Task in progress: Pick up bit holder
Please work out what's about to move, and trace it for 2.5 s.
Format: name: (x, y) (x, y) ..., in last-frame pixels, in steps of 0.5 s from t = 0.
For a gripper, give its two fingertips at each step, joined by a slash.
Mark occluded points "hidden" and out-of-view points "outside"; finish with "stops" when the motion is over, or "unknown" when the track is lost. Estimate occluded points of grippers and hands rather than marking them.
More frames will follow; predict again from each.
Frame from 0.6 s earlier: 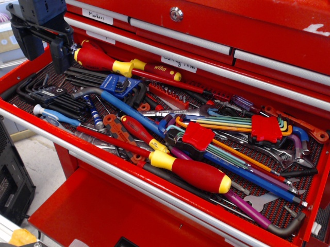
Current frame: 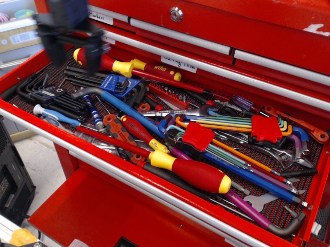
black gripper: (59, 66)/(92, 74) (112, 74)/(149, 71) (139, 87)/(173, 82) (158, 98)/(189, 92) (161, 105)/(191, 98) (164, 107)/(186, 101)

